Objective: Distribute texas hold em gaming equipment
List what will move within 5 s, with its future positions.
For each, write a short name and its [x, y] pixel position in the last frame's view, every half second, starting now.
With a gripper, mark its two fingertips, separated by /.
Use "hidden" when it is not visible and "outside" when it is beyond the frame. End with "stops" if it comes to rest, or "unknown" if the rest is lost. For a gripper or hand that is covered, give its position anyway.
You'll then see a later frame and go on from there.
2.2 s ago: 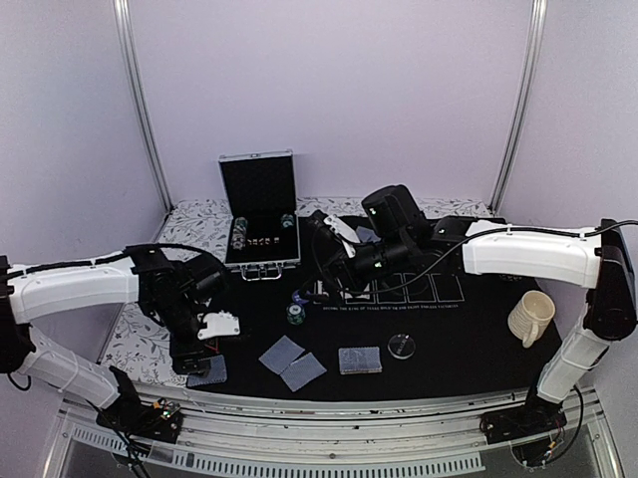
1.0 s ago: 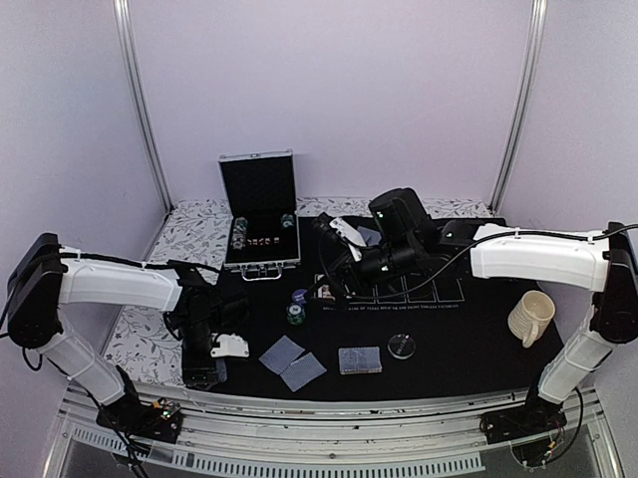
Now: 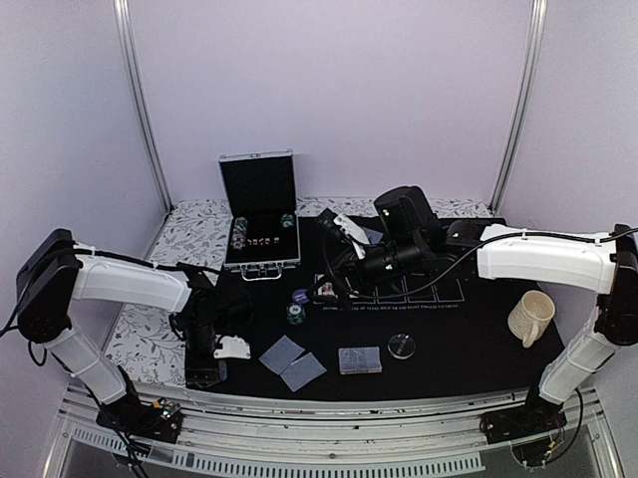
deck of blue-backed playing cards: [206, 370] [206, 370] [218, 358] [236, 325] [244, 311] [245, 310] [256, 312] [285, 302] [291, 302] stops
playing card with black clubs: [206, 370] [206, 370] [218, 358] [236, 325] [244, 311] [245, 310] [256, 312] [285, 300] [291, 298] stops
left gripper: [204, 387]/[206, 360] [204, 382]/[207, 360] [210, 369]/[214, 350] [225, 337]/[230, 318] [232, 323]/[238, 303] [234, 322]/[240, 302] [251, 322]/[249, 303] [271, 322]/[277, 275] [277, 323]/[300, 292] [283, 316]/[312, 284] [285, 312]/[314, 280]
right gripper: [311, 289]/[343, 303] [312, 285]/[344, 302] [330, 261]/[351, 279] [298, 273]/[314, 286] [272, 282]/[281, 294] [257, 288]/[264, 301] [265, 303]/[271, 309] [296, 289]/[300, 294] [302, 286]/[307, 292] [309, 274]/[315, 289] [312, 270]/[317, 286]

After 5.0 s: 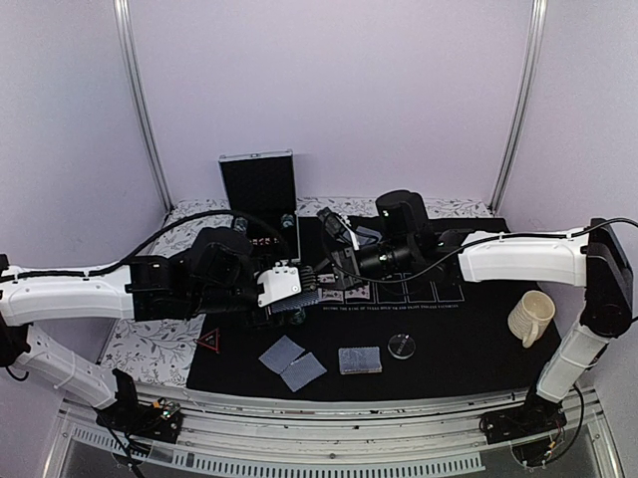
playing card with black clubs: [293, 297] [295, 295] [302, 294] [301, 295] [298, 295] [298, 295] [299, 294] [299, 293] [302, 287] stops

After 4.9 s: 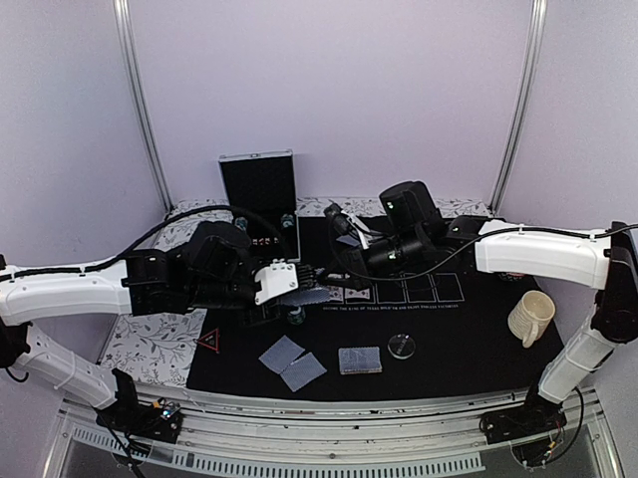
deck of blue-backed playing cards: [296, 296] [291, 293] [289, 294] [281, 290] [270, 285] stops
playing card with black clubs: [303, 288] [315, 285] [322, 284] [343, 253] hidden [387, 292] hidden hidden hidden [390, 288] [390, 288]
blue-backed playing card: hidden [293, 292] [291, 292] [283, 287] [271, 282] stops
left gripper: [283, 310]/[312, 277] [279, 306]/[309, 273] [278, 307]/[308, 275] [273, 303]/[301, 268] [260, 300]/[285, 262] stops
right gripper: [316, 276]/[318, 282] [324, 277]/[326, 282] [334, 275]/[336, 280] [364, 249]/[367, 253] [396, 267]/[401, 268] [385, 298]/[393, 297] [392, 309]/[400, 308] [393, 312]/[401, 311] [388, 308]/[399, 309] [377, 299]/[394, 303] [318, 267]/[332, 273]

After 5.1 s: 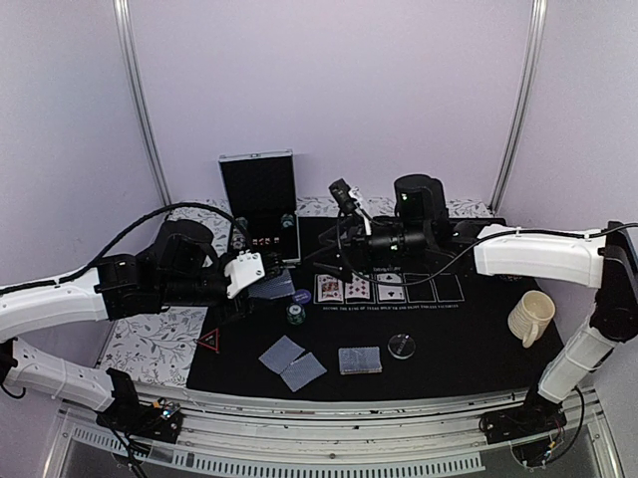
deck of blue-backed playing cards: [268, 287] [269, 288] [268, 286] [270, 281] [272, 277] [277, 281] [280, 282] stops
blue-backed playing card: [269, 285] [270, 286] [270, 284] [272, 279] [275, 274] [278, 275] [282, 273] [285, 273] [287, 270] stops
left gripper: [259, 303]/[281, 265] [260, 303]/[282, 265] [262, 302]/[281, 264] [265, 298]/[279, 261] [275, 291]/[274, 261] [275, 297]/[265, 261] [265, 295]/[258, 259] [265, 277]/[265, 272] [262, 271]/[262, 266] [264, 275]/[264, 268] [264, 283]/[265, 273]
right gripper: [304, 260]/[315, 266] [279, 261]/[284, 276] [283, 271]/[285, 281] [281, 275]/[283, 282] [283, 277]/[285, 283] [288, 279]/[290, 284] [292, 278]/[294, 283] [295, 279]/[297, 284] stops

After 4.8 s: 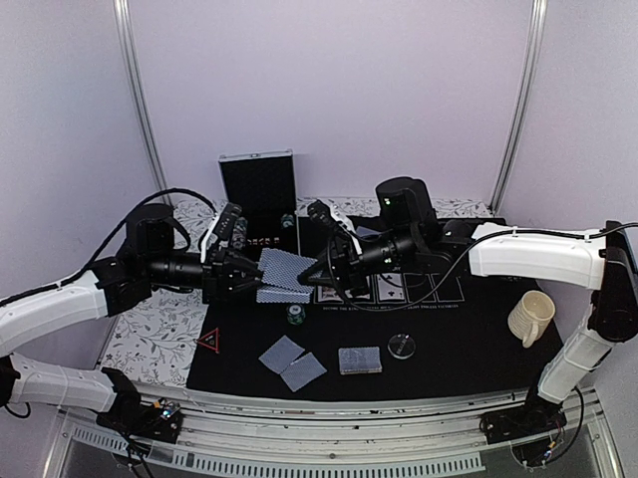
deck of blue-backed playing cards: [284, 281] [283, 282] [280, 280] [272, 272] [261, 272] [250, 298] [244, 310] stops
blue-backed playing card: [288, 271] [293, 270] [308, 270] [355, 253] [366, 252] [354, 257] [348, 261] [345, 263] [335, 262] [295, 283] [281, 293]
left gripper: [263, 284]/[263, 273] [266, 281]/[267, 273] [268, 278]/[268, 273] [261, 271]/[261, 266] [250, 272]/[250, 267] [242, 301]/[242, 297] [237, 315]/[237, 311] [233, 310]/[232, 304] [222, 286]/[224, 272] [252, 292]/[249, 263] [268, 297]/[267, 288]
right gripper: [297, 277]/[299, 282] [300, 275]/[302, 280] [315, 276]/[317, 281] [358, 262]/[361, 267] [369, 260]/[372, 265] [357, 266]/[359, 271] [351, 270]/[353, 275] [348, 271]/[350, 276] [338, 270]/[341, 275] [303, 290]/[306, 295] [287, 298]/[290, 303]

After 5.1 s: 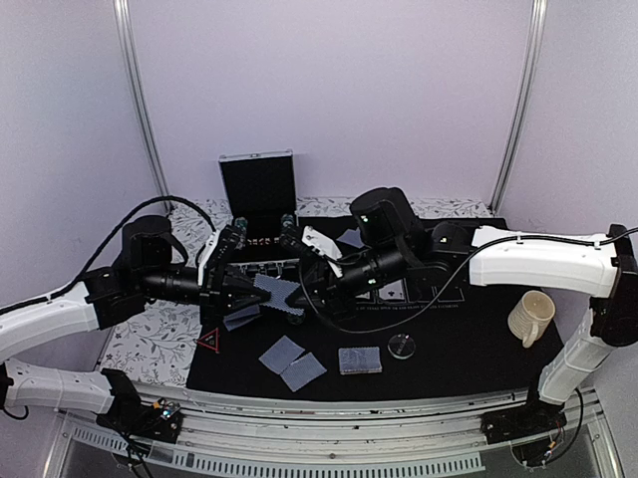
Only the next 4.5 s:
blue-backed playing card: [279, 295] [261, 273] [263, 291] [282, 288] [307, 294] [323, 297] [326, 298] [327, 300] stops
left gripper: [270, 298]/[270, 294] [253, 277]/[253, 273] [252, 296]/[249, 286] [252, 304]/[241, 277] [235, 332]/[235, 310] [226, 352]/[232, 333] [227, 360]/[235, 340] [231, 357]/[238, 336] [223, 355]/[229, 338] [224, 357]/[230, 340]
right gripper: [285, 300]/[288, 305] [277, 280]/[275, 299] [276, 278]/[272, 301] [289, 292]/[292, 297] [315, 296]/[318, 301] [331, 299]/[334, 304] [335, 300]/[338, 305] stops

